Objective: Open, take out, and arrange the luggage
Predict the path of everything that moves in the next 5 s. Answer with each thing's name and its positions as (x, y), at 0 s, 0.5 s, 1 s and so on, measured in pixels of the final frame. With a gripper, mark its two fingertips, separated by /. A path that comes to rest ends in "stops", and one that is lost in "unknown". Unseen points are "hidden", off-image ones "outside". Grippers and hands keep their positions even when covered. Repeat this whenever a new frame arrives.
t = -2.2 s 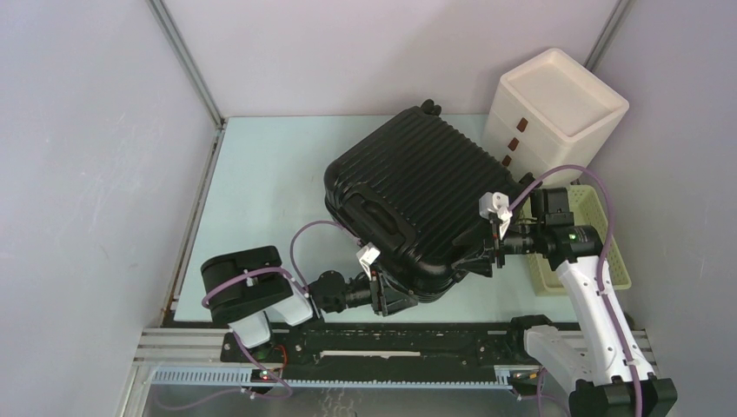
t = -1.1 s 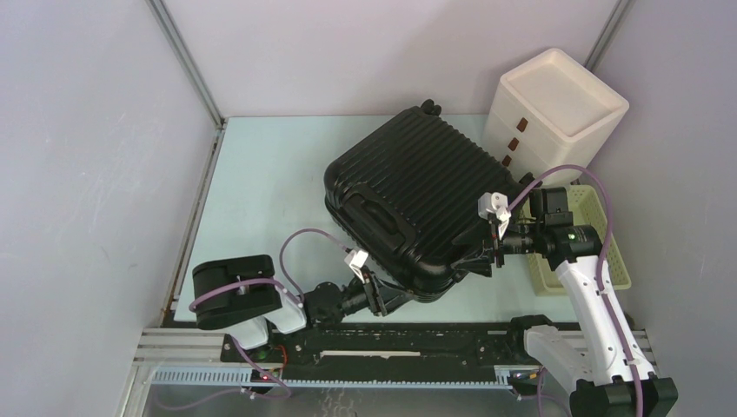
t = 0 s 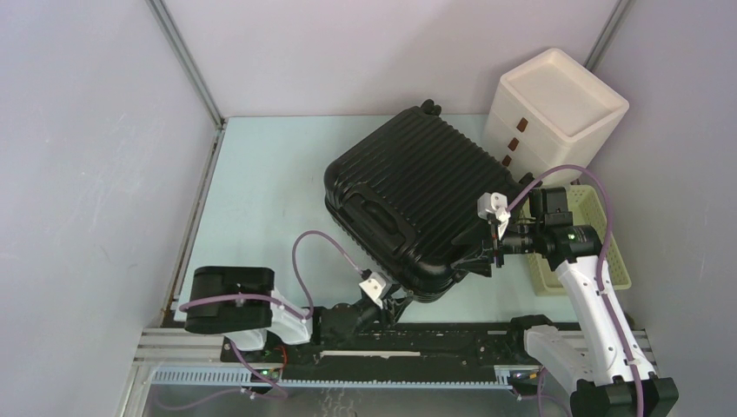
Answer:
robot's left gripper: (402, 285)/(413, 296) (410, 290)/(418, 298) (408, 288)/(415, 293) (412, 291)/(412, 291) (410, 290)/(410, 290) (396, 285)/(396, 285) (394, 284)/(394, 284) (394, 284)/(394, 284) (391, 284)/(391, 284) (380, 284)/(392, 293) (386, 276)/(400, 301)
robot's right gripper: (451, 265)/(452, 242) (451, 265)/(451, 242) (451, 265)/(451, 242) (451, 265)/(451, 242) (452, 267)/(451, 242) (438, 288)/(429, 254) (367, 241)/(373, 214) (354, 224)/(367, 205) (358, 227)/(366, 216) (361, 235)/(368, 223) (372, 250)/(377, 234)

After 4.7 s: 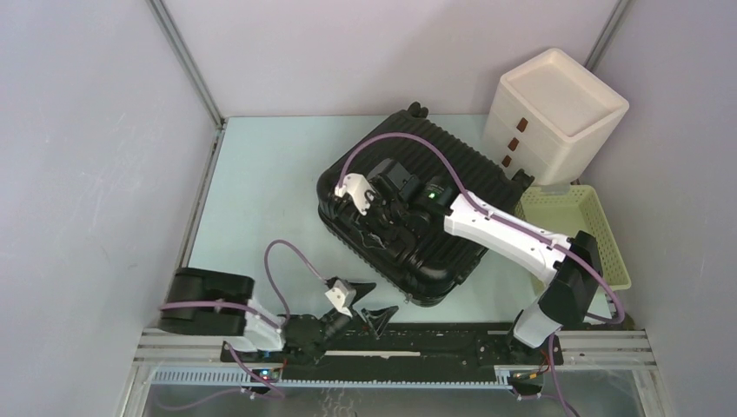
robot's left gripper: (377, 283)/(397, 304) (393, 283)/(401, 306) (395, 308)/(402, 330) (407, 298)/(413, 320) (412, 297)/(419, 317) (415, 301)/(420, 315) (417, 303)/(420, 312) (417, 299)/(421, 306) (418, 295)/(421, 299) (415, 295)/(419, 298) (412, 293)/(417, 297)
robot's right gripper: (367, 243)/(372, 232) (378, 256)/(381, 229) (444, 280)/(436, 248) (458, 300)/(457, 263) stops

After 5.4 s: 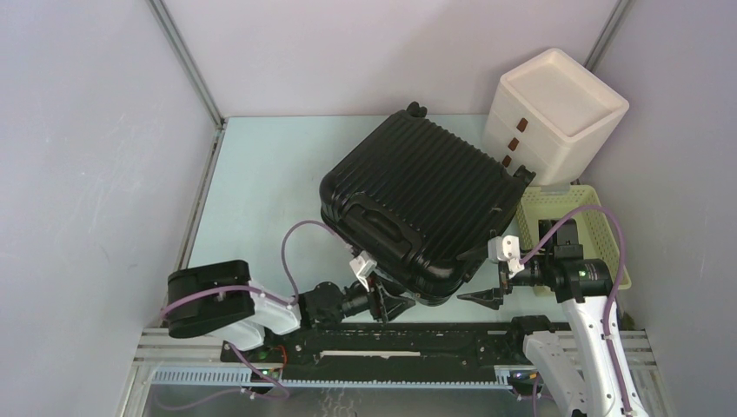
robot's left gripper: (406, 288)/(415, 300) (410, 297)/(418, 311) (414, 292)/(420, 302) (419, 302)/(422, 307) (420, 296)/(425, 304) (419, 294)/(425, 302) (420, 295)/(420, 295) (415, 294)/(415, 294) (409, 290)/(409, 290) (402, 291)/(402, 291) (402, 292)/(402, 292)
robot's right gripper: (457, 294)/(457, 258) (457, 294)/(457, 258) (457, 294)/(456, 258) (457, 295)/(456, 258) (457, 295)/(456, 258) (457, 295)/(456, 258) (457, 295)/(456, 258) (457, 295)/(456, 258) (457, 295)/(456, 259) (445, 290)/(434, 253) (367, 235)/(371, 213)

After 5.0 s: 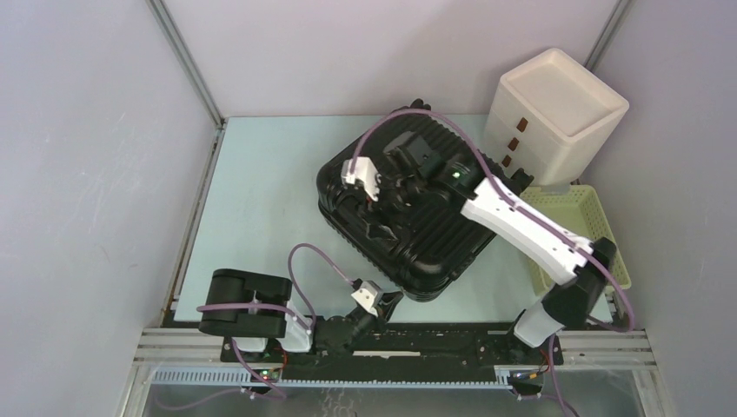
black ribbed suitcase: (416, 200) (416, 200) (415, 201) (415, 204) (419, 210) (427, 213) stops
robot's left gripper: (402, 291)/(402, 291) (401, 292)/(401, 292) (396, 291)/(396, 291) (380, 280)/(380, 280) (363, 265)/(363, 265) (339, 255)/(339, 255) (331, 272)/(343, 274) (343, 272)/(362, 279) (357, 277)/(373, 286) (365, 283)/(377, 288) (374, 277)/(382, 280)
robot's right gripper: (368, 236)/(372, 214) (366, 240)/(371, 226) (368, 240)/(373, 228) (370, 245)/(374, 233) (393, 258)/(395, 245) (412, 264)/(412, 252) (419, 269)/(418, 257) stops

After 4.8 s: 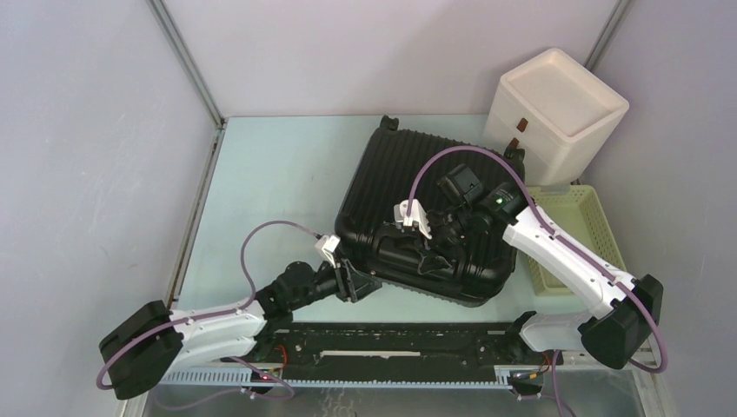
robot's left gripper: (371, 278)/(381, 282) (377, 276)/(382, 278) (378, 276)/(378, 277) (361, 271)/(361, 271) (342, 265)/(342, 265) (335, 259)/(335, 259) (329, 262)/(329, 262) (331, 260)/(331, 260) (334, 258)/(334, 258) (336, 254)/(336, 254) (334, 250)/(334, 250)
robot's right gripper: (420, 270)/(419, 258) (420, 269)/(419, 258) (420, 269)/(419, 258) (420, 269)/(419, 258) (423, 272)/(421, 261) (426, 275)/(423, 263) (429, 284)/(424, 271) (441, 275)/(436, 262) (450, 269)/(445, 257) (451, 263)/(446, 251) (464, 268)/(461, 244)

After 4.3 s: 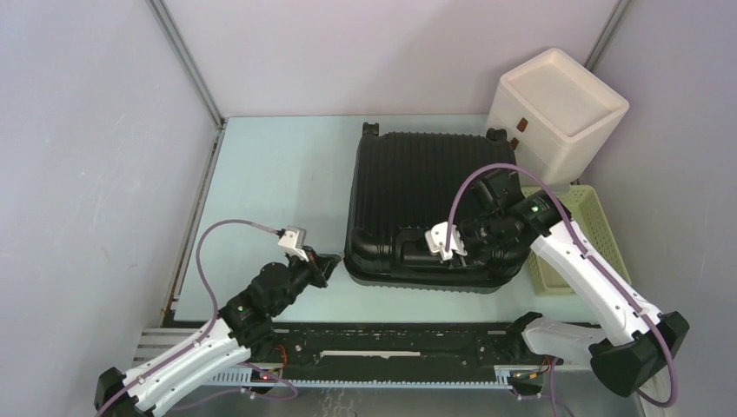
black ribbed suitcase: (435, 211) (434, 211) (434, 211) (433, 211) (430, 209) (427, 208) (425, 205) (430, 200) (435, 196) stops
robot's left gripper: (337, 255)/(337, 255) (336, 251)/(336, 251) (334, 249)/(334, 249) (324, 247)/(327, 248) (310, 232)/(335, 231) (337, 218)/(356, 218) (341, 223)/(354, 224) (368, 223)/(381, 228) (345, 237)/(360, 262) (354, 251)/(371, 278) (359, 253)/(371, 279)
robot's right gripper: (451, 264)/(447, 252) (456, 265)/(452, 247) (481, 253)/(491, 227) (502, 229)/(521, 216) (504, 197)/(523, 194) (496, 184)/(516, 186) (461, 157)/(480, 151) (467, 203)/(481, 174) (461, 271)/(457, 234) (460, 255)/(454, 227) (457, 247)/(454, 233)

